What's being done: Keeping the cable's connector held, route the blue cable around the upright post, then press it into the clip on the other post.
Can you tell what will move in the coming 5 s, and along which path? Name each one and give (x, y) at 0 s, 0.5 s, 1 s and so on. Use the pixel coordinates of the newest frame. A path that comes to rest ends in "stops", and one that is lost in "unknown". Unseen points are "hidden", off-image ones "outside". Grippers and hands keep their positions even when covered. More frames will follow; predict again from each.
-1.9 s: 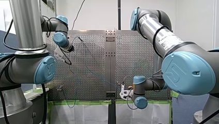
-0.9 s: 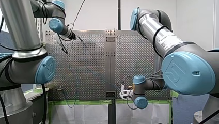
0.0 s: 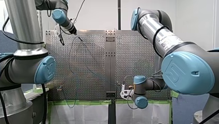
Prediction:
robot's left gripper: (75, 31) (76, 25) (74, 27) (75, 28) (75, 29) (77, 28) (78, 30) (78, 36) (77, 37) (75, 38) (72, 39)

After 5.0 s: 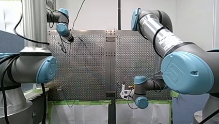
robot's left gripper: (72, 39) (68, 36) (72, 31) (73, 29) (75, 34) (75, 35) (76, 37) (75, 40) (76, 43) (78, 45) (75, 47)

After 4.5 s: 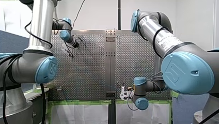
robot's left gripper: (78, 45) (75, 47) (76, 44) (76, 43) (76, 41) (75, 34) (77, 28) (79, 32) (79, 32) (74, 32) (75, 33)

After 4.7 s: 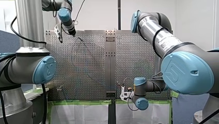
robot's left gripper: (74, 33) (76, 33) (80, 36) (87, 42) (92, 43) (88, 48) (86, 48) (86, 49) (85, 52) (84, 57) (84, 61)

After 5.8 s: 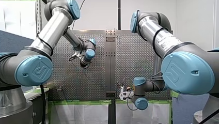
robot's left gripper: (84, 65) (84, 72) (86, 72) (88, 76) (94, 81) (99, 86) (104, 87) (108, 87) (111, 87) (109, 86) (110, 85)

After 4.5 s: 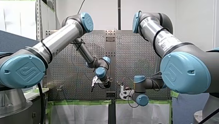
blue cable: (85, 69) (85, 69) (86, 69) (87, 69) (88, 69) (88, 69) (89, 69) stops
robot's left gripper: (109, 86) (110, 85) (111, 86) (112, 88) (113, 87) (114, 85) (113, 85) (112, 86) (112, 85) (113, 85) (113, 87)
robot's right gripper: (128, 91) (128, 91) (131, 91) (134, 90) (137, 89) (137, 88) (139, 89) (140, 91) (141, 90) (143, 90) (144, 89)

